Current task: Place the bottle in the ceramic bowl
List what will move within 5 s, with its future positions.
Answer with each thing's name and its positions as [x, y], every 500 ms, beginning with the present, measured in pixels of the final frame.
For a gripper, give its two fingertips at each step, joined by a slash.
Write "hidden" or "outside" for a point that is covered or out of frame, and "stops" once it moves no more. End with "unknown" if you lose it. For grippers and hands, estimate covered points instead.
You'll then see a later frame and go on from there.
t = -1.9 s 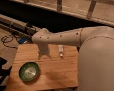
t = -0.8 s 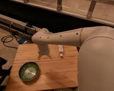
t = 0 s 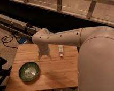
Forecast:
robot's right gripper: [40, 60]/[51, 59] [39, 57]/[50, 55] [44, 46]/[54, 43] [52, 45]/[62, 42] [54, 50]/[64, 48] [52, 50]/[61, 48] [50, 49]/[59, 46] [57, 51]/[66, 49] [59, 52]/[68, 51] [59, 52]/[69, 51] [61, 49]/[70, 48]

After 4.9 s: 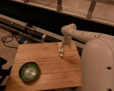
small white bottle: [61, 49] [61, 49] [61, 49] [61, 49] [61, 49] [61, 49] [61, 49] [61, 49] [61, 45] [58, 40] [54, 40]
robot's right gripper: [60, 49]/[69, 49] [60, 48]/[69, 48] [60, 49]/[69, 49] [59, 52]/[67, 51] [58, 55]/[66, 54] [58, 56]/[66, 55] [59, 56]/[65, 56] [62, 56]/[62, 56] [63, 52]/[63, 52] [61, 46]/[62, 46] [56, 49]/[57, 49]

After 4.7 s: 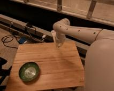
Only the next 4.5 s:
small white bottle: [56, 39] [54, 40] [51, 42] [44, 51] [37, 60] [34, 62] [28, 68] [28, 70] [28, 70] [29, 70]
robot's right gripper: [58, 46]/[59, 46] [56, 49]/[57, 49] [55, 49]/[56, 49] [49, 56]/[50, 56] [44, 64]/[44, 63] [42, 65]/[42, 64] [34, 73]/[35, 72] [33, 76]/[36, 71] [30, 80]/[38, 67] [30, 80]/[38, 67]

